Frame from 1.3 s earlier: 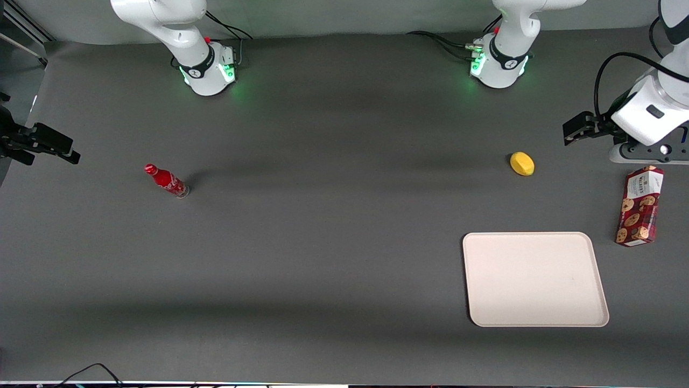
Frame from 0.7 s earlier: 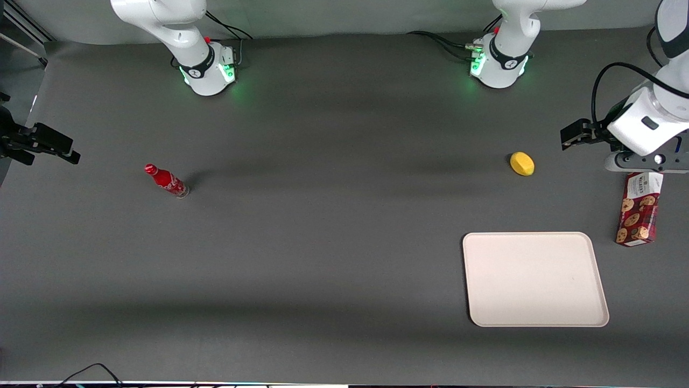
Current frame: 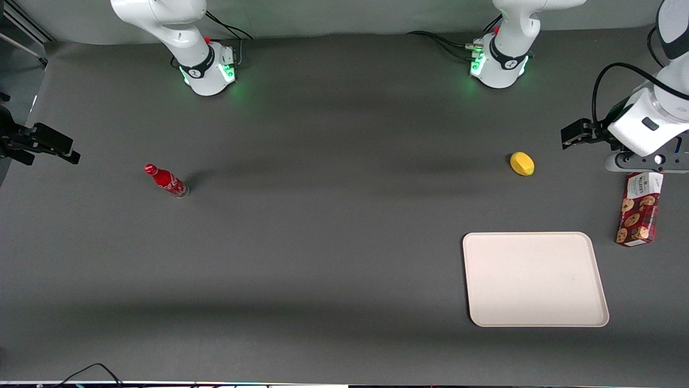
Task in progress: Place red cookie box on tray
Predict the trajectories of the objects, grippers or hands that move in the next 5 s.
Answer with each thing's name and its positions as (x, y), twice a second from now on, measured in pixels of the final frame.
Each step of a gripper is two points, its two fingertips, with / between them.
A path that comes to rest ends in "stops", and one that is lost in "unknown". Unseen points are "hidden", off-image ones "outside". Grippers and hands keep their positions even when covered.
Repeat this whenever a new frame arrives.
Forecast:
red cookie box: (639, 206) (639, 206) (639, 206) (639, 206) (639, 206) (639, 206) (639, 206) (641, 205) hidden hidden (670, 179)
gripper: (565, 146)/(610, 147) (587, 144)/(632, 145) (676, 141)/outside (677, 179)/outside (650, 190)/(682, 206) (629, 191)/(656, 205) (632, 199)/(655, 210) (635, 205)/(638, 206) (677, 193)/(679, 194) outside outside

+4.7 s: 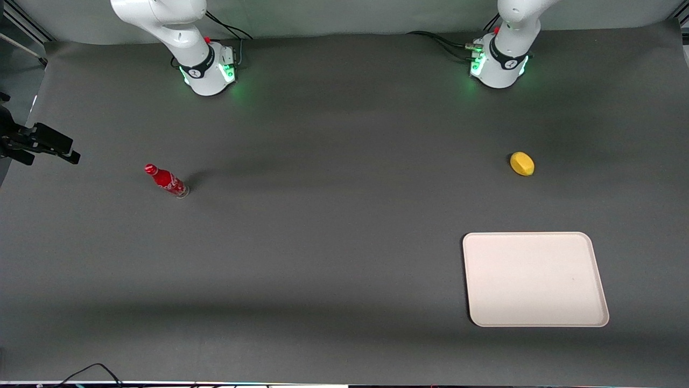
red cookie box: hidden (667, 182) (610, 235) (585, 256) (584, 270) stops
gripper: outside (657, 185)/(661, 185) (602, 238)/(605, 238) (579, 256)/(581, 256) (579, 267)/(581, 268) (573, 272)/(590, 273) (569, 271)/(600, 273) (583, 242)/(617, 244) (596, 181)/(637, 182) (590, 124)/(633, 123) (570, 121)/(613, 119)

